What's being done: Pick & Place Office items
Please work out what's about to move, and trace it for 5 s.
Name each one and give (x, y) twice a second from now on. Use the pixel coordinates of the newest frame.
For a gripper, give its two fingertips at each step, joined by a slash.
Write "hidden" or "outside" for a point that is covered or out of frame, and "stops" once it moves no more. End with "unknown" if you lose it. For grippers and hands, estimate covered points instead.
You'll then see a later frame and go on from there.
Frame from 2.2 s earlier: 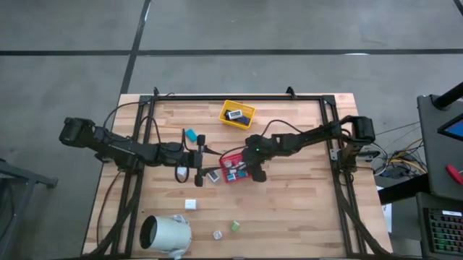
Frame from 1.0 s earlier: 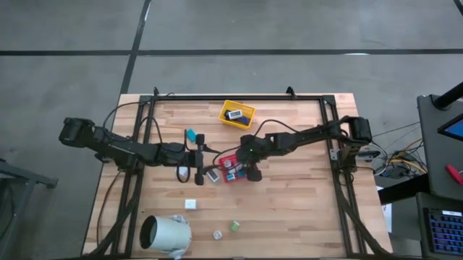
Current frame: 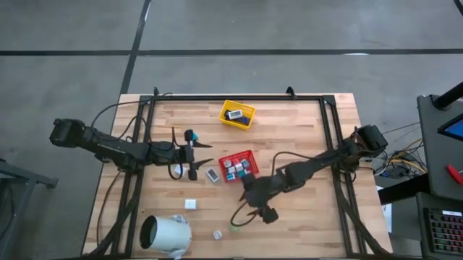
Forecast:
green pencil sharpener: (235, 226) (235, 226) (235, 226) (235, 226) hidden hidden hidden hidden (227, 227) (225, 217) (229, 199)
robot's right gripper: (248, 215)/(241, 202) (242, 226)/(235, 214) (241, 232)/(234, 220) (239, 232)/(232, 220) (239, 233)/(232, 221) (239, 234)/(231, 223) (237, 232)/(233, 225) (236, 229)/(232, 224) (229, 231)/(226, 226) (224, 222)/(221, 216) (230, 204)/(228, 198)

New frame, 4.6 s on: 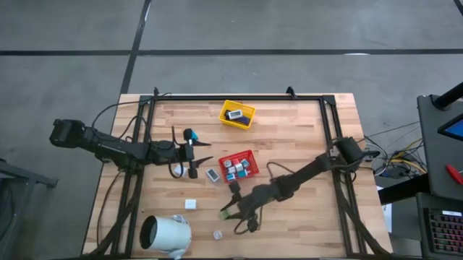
green pencil sharpener: (224, 214) (231, 195) (230, 182) (230, 172) (232, 170) (233, 169) hidden hidden (234, 169) stops
robot's left gripper: (212, 145)/(213, 157) (212, 145)/(214, 157) (212, 145)/(214, 157) (212, 145)/(214, 157) (212, 145)/(214, 157) (212, 145)/(214, 157) (212, 145)/(214, 157) (212, 145)/(214, 157) (211, 146)/(213, 158) (208, 150)/(208, 161) (211, 163)/(208, 174)
robot's right gripper: (224, 218)/(222, 212) (230, 199)/(228, 193) (229, 179)/(228, 173) (230, 175)/(230, 169) (230, 172)/(230, 166) (231, 172)/(231, 166) (231, 173)/(231, 162) (229, 172)/(229, 161) (224, 170)/(224, 158) (235, 182)/(233, 169) (242, 182)/(240, 170)

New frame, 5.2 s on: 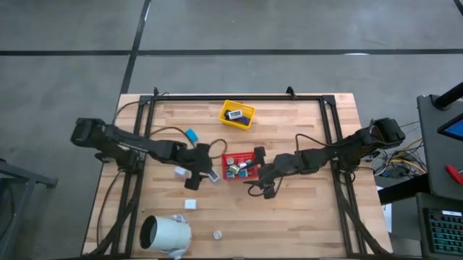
robot's right gripper: (244, 182)/(241, 170) (252, 180)/(250, 168) stops

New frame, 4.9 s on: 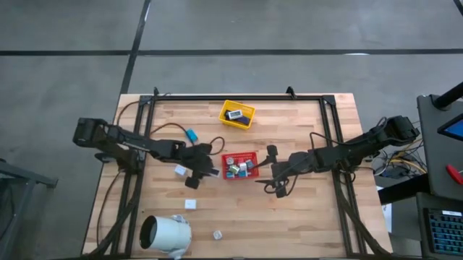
white eraser with dark sleeve: (213, 172) (216, 162) (220, 152) (227, 140) (240, 123) (242, 117) (243, 114) (241, 114) hidden hidden hidden
robot's left gripper: (213, 169)/(211, 175) (216, 160)/(215, 167) (221, 153)/(221, 161) (224, 139)/(224, 146) (238, 123)/(238, 130) (243, 114)/(244, 121) (241, 110)/(243, 115) (237, 112)/(239, 117) (232, 111)/(234, 116) (230, 110)/(231, 115) (226, 113)/(228, 118)
robot's right gripper: (255, 181)/(253, 169) (254, 180)/(252, 168) (257, 177)/(256, 164) (262, 169)/(262, 157) (263, 167)/(262, 154) (264, 165)/(264, 153) (263, 164)/(264, 151) stops

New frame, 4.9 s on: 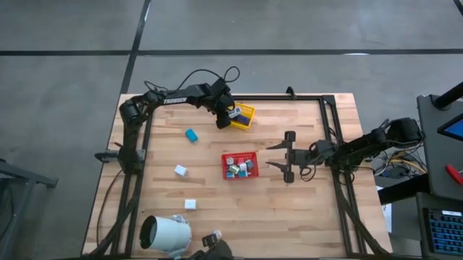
robot's left gripper: (226, 112)/(228, 117) (226, 112)/(228, 118) (227, 110)/(229, 119) (231, 103)/(233, 112) (236, 102)/(237, 114) (212, 119)/(214, 131) (206, 126)/(208, 138) (207, 126)/(208, 138) (207, 124)/(209, 136) stops
robot's right gripper: (266, 162)/(266, 149) (266, 162)/(266, 149) (265, 162)/(266, 149) (265, 162)/(266, 150) (265, 163)/(265, 150) (259, 164)/(259, 152) (248, 179)/(245, 168) (248, 213)/(241, 202) (237, 228)/(231, 217) (228, 234)/(222, 223) (222, 241)/(216, 230)

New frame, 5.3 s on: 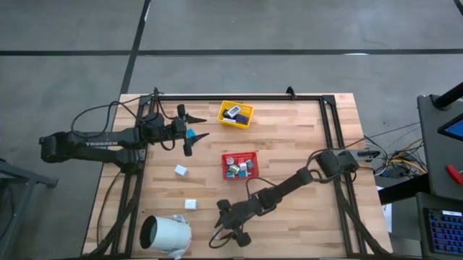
light grey pencil sharpener: (217, 235) (217, 235) (217, 235) (217, 235) (217, 235) (216, 237) (215, 237) (216, 236) (219, 228) (219, 209) (220, 199)
robot's right gripper: (220, 239)/(215, 228) (221, 240)/(216, 229) (220, 242)/(215, 231) (219, 241)/(215, 230) (218, 238)/(215, 233) (218, 241)/(216, 235) (215, 242)/(212, 236) (215, 240)/(212, 234) (218, 234)/(215, 229) (215, 214)/(213, 208) (222, 193)/(222, 188)

